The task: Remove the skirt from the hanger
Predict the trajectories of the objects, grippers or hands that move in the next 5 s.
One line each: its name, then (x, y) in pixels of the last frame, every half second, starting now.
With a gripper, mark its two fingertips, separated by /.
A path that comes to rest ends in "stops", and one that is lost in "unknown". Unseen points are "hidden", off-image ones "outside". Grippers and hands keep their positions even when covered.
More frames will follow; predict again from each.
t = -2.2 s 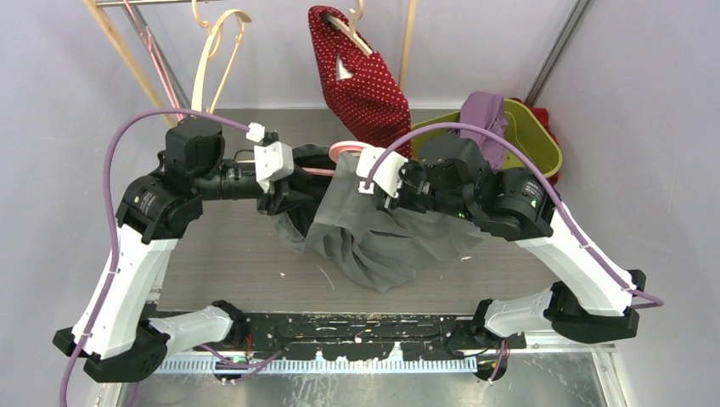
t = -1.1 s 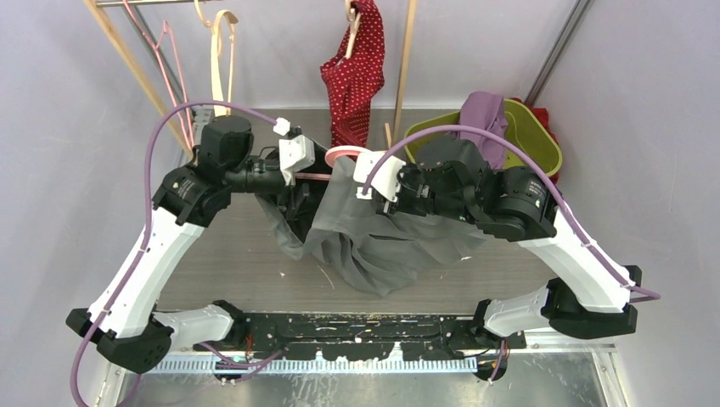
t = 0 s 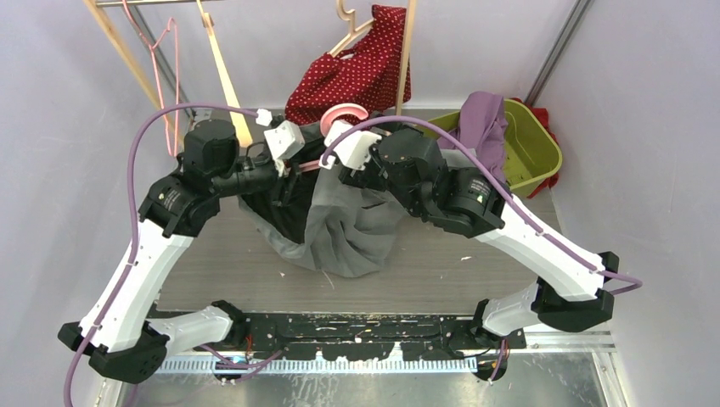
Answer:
grey pleated skirt: (328, 209) (332, 200) (319, 197) (307, 193) (309, 188) (350, 163) (358, 161) (325, 197) (329, 192) (349, 137) (339, 101)
thick pink plastic hanger: (340, 148) (338, 146) (330, 140) (321, 134) (316, 128) (318, 103) (326, 97) (311, 122) (314, 118) (322, 82) (301, 63)
red polka-dot skirt: (353, 82) (353, 83) (356, 75) (358, 78) (360, 77) (366, 70) (359, 70) (361, 71) (369, 74) (371, 69) hidden
robot's left gripper: (315, 171)/(321, 185) (296, 158)/(305, 170) (289, 153)/(300, 165) (278, 148)/(290, 160) (272, 149)/(284, 161) (297, 121)/(310, 131) (320, 126)/(330, 135) (273, 154)/(285, 164) (278, 144)/(291, 153) (306, 101)/(320, 107) (292, 81)/(307, 84)
robot's right gripper: (368, 157)/(387, 122) (355, 142)/(386, 104) (315, 155)/(344, 124) (309, 151)/(329, 132) (322, 138)/(323, 137) (325, 100)/(327, 99) (320, 102)/(321, 101) (338, 97)/(339, 96) (345, 93)/(346, 91) (342, 85)/(344, 84) (332, 84)/(334, 82)

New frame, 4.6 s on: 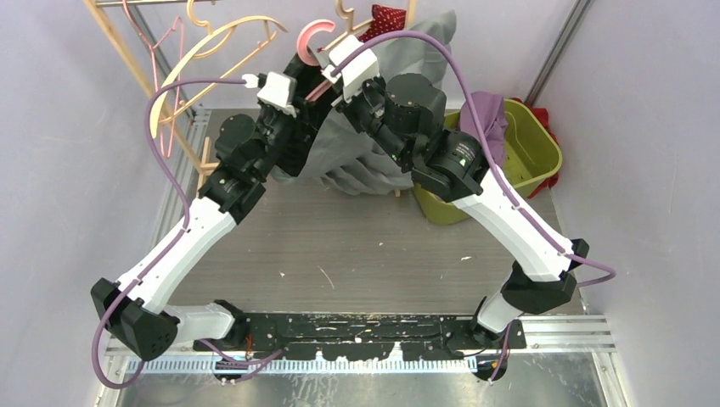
grey pleated skirt: (354, 119) (338, 96) (332, 85) (295, 87) (284, 99) (278, 104) (281, 100) (285, 93) (284, 94) (283, 92) (283, 88)
thick pink plastic hanger: (324, 71) (295, 65) (274, 79) (232, 92) (239, 90) (233, 91) (232, 87) (231, 81) (230, 82) (230, 78) (231, 70)
robot's left gripper: (305, 92)/(319, 98) (287, 77)/(303, 79) (298, 60)/(311, 61) (259, 78)/(269, 79) (251, 78)/(252, 78) (241, 92)/(242, 92) (255, 72)/(256, 72) (255, 70)/(255, 70) (252, 73)/(253, 73) (252, 61)/(253, 61) (252, 58)/(253, 58)
robot's right gripper: (341, 86)/(342, 85) (321, 80)/(323, 79) (287, 118)/(289, 117) (292, 108)/(293, 106) (296, 122)/(300, 117) (306, 127)/(314, 118) (277, 168)/(290, 146) (256, 184)/(265, 167) (259, 158)/(259, 158) (288, 175)/(288, 175) (287, 189)/(300, 175)

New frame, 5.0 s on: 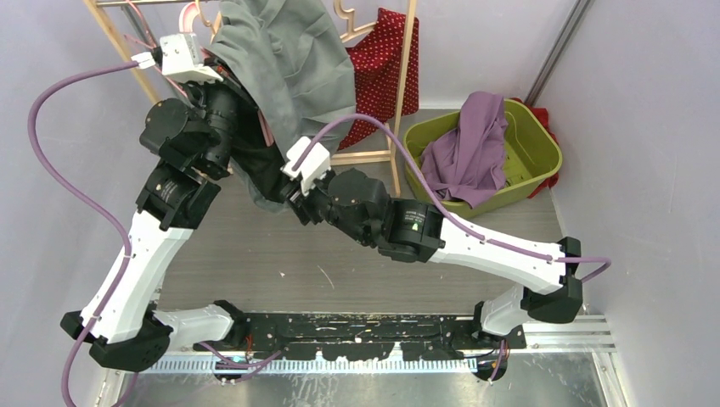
grey pleated skirt: (283, 88) (283, 84) (284, 83) (286, 86) (300, 89) (292, 92) (295, 119) (296, 151) (292, 167) (296, 170) (318, 154)
thick pink plastic hanger: (231, 70) (231, 69) (231, 68) (235, 67) (247, 75) (240, 112) (250, 156) (258, 185) (257, 188) (260, 189) (270, 205)
robot's left gripper: (252, 57)/(253, 57) (253, 57)/(254, 57) (254, 57)/(255, 56) (257, 55)/(258, 55) (268, 59)/(269, 59) (254, 81)/(254, 81) (250, 151)/(251, 151) (265, 170)/(265, 170) (270, 173)/(271, 173) (274, 175)/(274, 175) (277, 186)/(278, 186)
robot's right gripper: (284, 193)/(300, 177) (265, 185)/(279, 164) (267, 155)/(281, 135) (277, 151)/(278, 150) (295, 202)/(296, 201) (318, 171)/(319, 171) (331, 149)/(331, 149) (310, 169)/(326, 150) (283, 188)/(308, 150) (284, 166)/(288, 160) (324, 107)/(324, 106)

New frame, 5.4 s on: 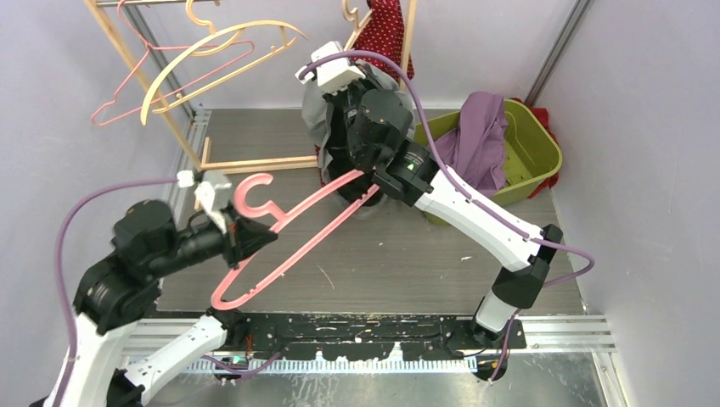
grey pleated skirt: (354, 129) (369, 108) (471, 111) (522, 131) (485, 146) (482, 144) (478, 147) stops
thick pink plastic hanger: (288, 233) (275, 214) (274, 214) (273, 211) (273, 208) (256, 205) (222, 194) (199, 159) (253, 109) (267, 82) (274, 58)
red polka-dot skirt: (371, 67) (349, 90) (351, 93) (352, 96) (352, 105) (350, 96) (349, 96) (355, 98) (343, 105) (349, 99) (356, 93)
robot's left gripper: (276, 231)/(277, 232) (254, 221)/(255, 222) (256, 220)/(257, 221) (258, 217)/(259, 218) (261, 212)/(262, 213) (247, 208)/(248, 209) (211, 211)/(212, 212) (189, 173)/(190, 173) (257, 108)/(258, 108) (258, 61)/(259, 61) (268, 47)/(269, 47)
robot's right gripper: (364, 65)/(365, 64) (447, 9)/(448, 9) outside (491, 43)/(491, 43) (471, 136)/(471, 136) (448, 163)/(476, 178) (453, 108)/(488, 124) (435, 73)/(472, 82) (440, 42)/(478, 51) (460, 39)/(498, 51) (467, 38)/(503, 51)

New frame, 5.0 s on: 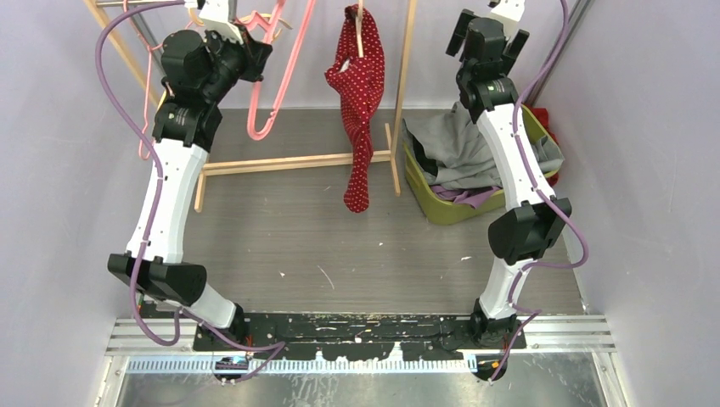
red polka-dot skirt: (357, 92) (368, 99) (372, 100) (373, 101) (369, 99) (362, 96) (355, 96) (350, 101) (351, 99) (346, 100) (354, 93)
robot's left gripper: (268, 46)/(269, 46) (278, 48)/(278, 48) (277, 37)/(278, 37) (262, 40)/(274, 41) (238, 37)/(261, 39) (211, 58)/(239, 62) (296, 71)/(315, 76) (333, 55)/(351, 57) (332, 45)/(351, 53) (333, 35)/(349, 45) (345, 53)/(347, 55)
robot's right gripper: (467, 38)/(504, 51) (477, 37)/(513, 52) (477, 38)/(512, 53) (475, 45)/(510, 59) (469, 55)/(504, 68) (430, 77)/(464, 86) (379, 110)/(415, 111) (390, 112)/(428, 113) (398, 111)/(436, 111) (401, 110)/(440, 110) (410, 111)/(448, 112)

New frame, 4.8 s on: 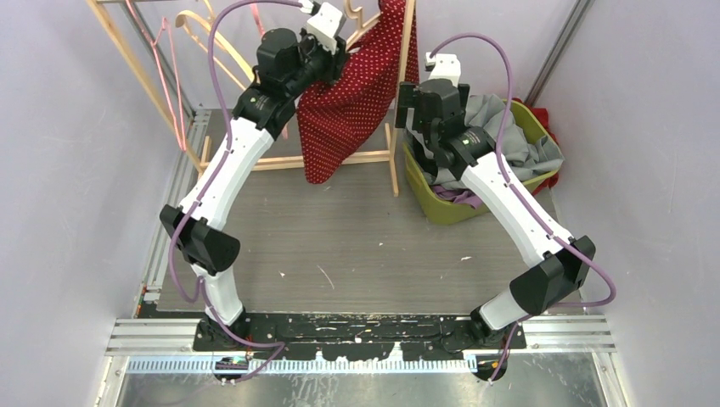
red polka-dot skirt: (351, 96) (355, 90) (311, 95) (315, 70) (331, 60) (334, 64) (316, 124) (294, 191) (287, 203) (283, 207) (280, 206)
wooden skirt hanger: (358, 28) (355, 26) (304, 27) (308, 22) (306, 22) (302, 29) (310, 82) (299, 139) (293, 153) stops
robot's left gripper: (340, 47)/(349, 53) (340, 53)/(342, 54) (292, 58)/(294, 59) (304, 48)/(306, 48) (304, 46)/(306, 46) (298, 53)/(300, 54) (292, 110)/(293, 111) (275, 163)/(276, 165) (270, 176)/(271, 178) (270, 177)/(271, 179) (264, 179)/(266, 181)
robot's right gripper: (407, 109)/(445, 111) (412, 111)/(450, 113) (412, 113)/(449, 115) (414, 121)/(451, 123) (415, 125)/(452, 126) (413, 129)/(449, 130) (414, 135)/(449, 132) (388, 136)/(424, 116) (344, 162)/(371, 139) (330, 156)/(353, 139) (344, 141)/(345, 140)

